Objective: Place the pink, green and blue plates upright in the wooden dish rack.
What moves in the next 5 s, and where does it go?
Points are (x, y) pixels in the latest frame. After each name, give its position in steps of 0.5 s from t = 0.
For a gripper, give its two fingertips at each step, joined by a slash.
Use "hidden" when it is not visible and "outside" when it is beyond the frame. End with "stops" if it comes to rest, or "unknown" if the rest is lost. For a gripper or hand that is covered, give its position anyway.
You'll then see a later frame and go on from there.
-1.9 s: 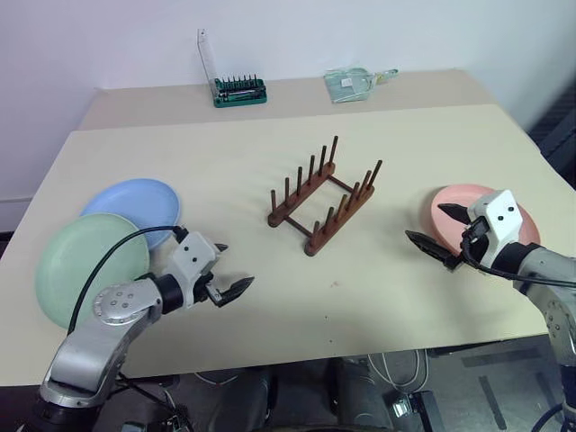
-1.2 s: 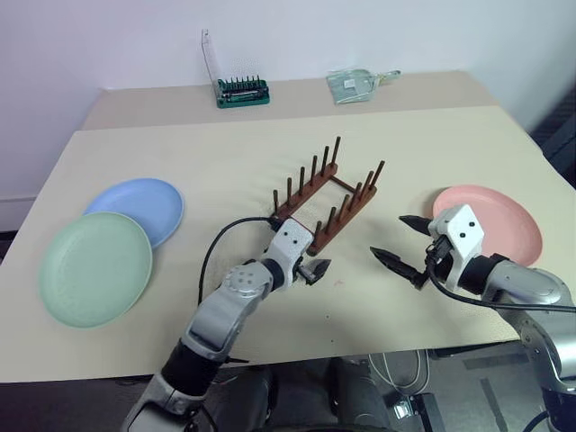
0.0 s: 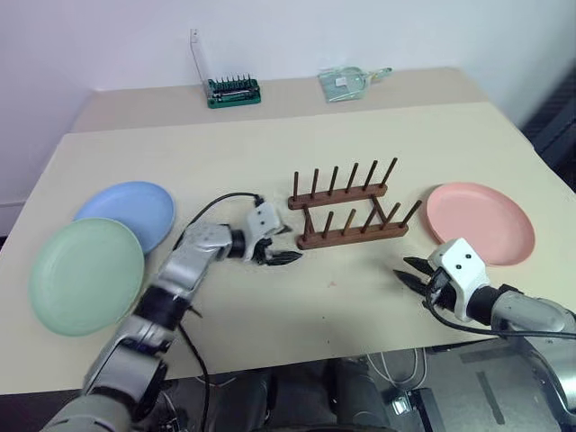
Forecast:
wooden dish rack: (351, 207) (350, 201) (348, 190) stops
pink plate: (481, 223) (481, 223) (481, 223) (485, 219) (480, 145) (441, 70) (408, 123) (402, 143) (402, 154) stops
green plate: (87, 276) (87, 276) (87, 276) (87, 276) (87, 276) (87, 276) (86, 277) (81, 281) (81, 280) (85, 276) (97, 264)
left gripper: (292, 229)/(303, 255) (312, 247)/(320, 259) (318, 236)/(326, 245) (323, 242)/(330, 257) (321, 240)/(328, 256) (313, 240)/(319, 256) (296, 228)/(306, 243) (209, 166)/(239, 173) (105, 176)/(134, 172) (41, 266)/(50, 253) (60, 290)/(65, 283)
right gripper: (402, 258)/(392, 270) (399, 243)/(397, 248) (423, 219)/(411, 233) (463, 218)/(446, 238) (464, 156)/(462, 162) (442, 72)/(445, 77) (419, 106)/(418, 115) (424, 62)/(399, 98) (378, 90)/(350, 140) (304, 174)/(292, 221) (303, 183)/(292, 227)

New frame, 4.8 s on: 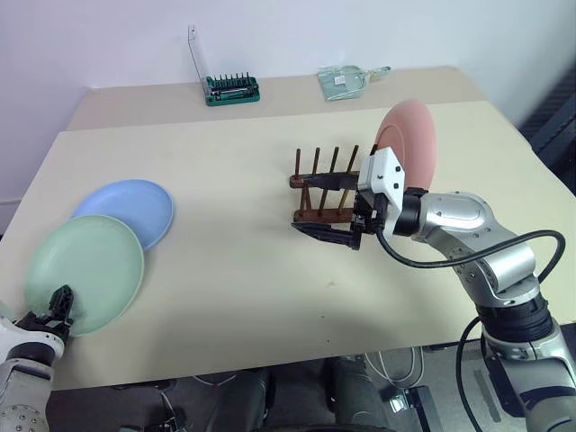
green plate: (85, 275) (142, 233) (239, 172) (290, 131) (323, 111) (352, 118) (351, 147) (349, 156) (356, 156) (357, 157) (352, 156)
blue plate: (121, 219) (111, 212) (106, 221) (104, 225) (104, 225) (104, 225) (104, 225) (104, 225) (110, 222) (170, 190) (226, 148)
left gripper: (62, 293)/(68, 285) (94, 255)/(98, 249) (182, 172)/(186, 166) (158, 125)/(176, 114) (120, 130)/(156, 121) (245, 197)/(272, 215) (245, 198)/(272, 216) (121, 175)/(156, 168) (100, 238)/(108, 233) (119, 200)/(123, 194) (160, 141)/(169, 133)
right gripper: (301, 180)/(291, 224) (298, 184)/(290, 226) (281, 183)/(286, 220) (285, 180)/(290, 189) (314, 144)/(317, 152) (347, 109)/(348, 114) (342, 110)/(345, 115) (366, 35)/(316, 86) (308, 115)/(276, 173) (288, 177)/(280, 231) (262, 178)/(262, 214)

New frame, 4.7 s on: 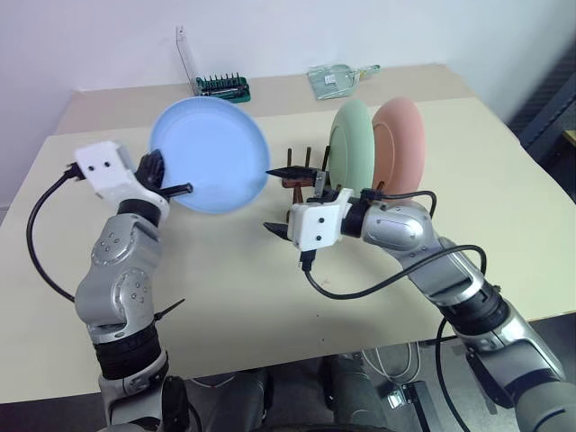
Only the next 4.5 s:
pink plate: (395, 152) (395, 152) (394, 152) (392, 152) (392, 152) (392, 152) (392, 152) (398, 156) (404, 159) (408, 159)
green plate: (352, 156) (352, 156) (350, 156) (347, 156) (347, 156) (347, 146) (353, 153) (355, 157) (360, 159) (364, 160)
blue plate: (210, 155) (237, 144) (265, 105) (289, 56) (296, 120) (306, 105) (308, 140) (310, 157) (315, 160) (319, 161)
left gripper: (155, 156)/(159, 149) (163, 132)/(175, 122) (163, 142)/(182, 133) (163, 194)/(187, 194) (205, 204)/(223, 210) (205, 204)/(223, 211) (207, 204)/(225, 211) (211, 205)/(229, 211) (215, 214)/(233, 222) (218, 221)/(235, 230)
right gripper: (265, 172)/(263, 224) (259, 182)/(262, 208) (261, 142)/(266, 151) (274, 61)/(277, 68) (290, 102)/(293, 109) (301, 83)/(303, 89) (301, 114)/(303, 120) (350, 84)/(325, 111) (422, 158)/(394, 182) (466, 220)/(441, 239)

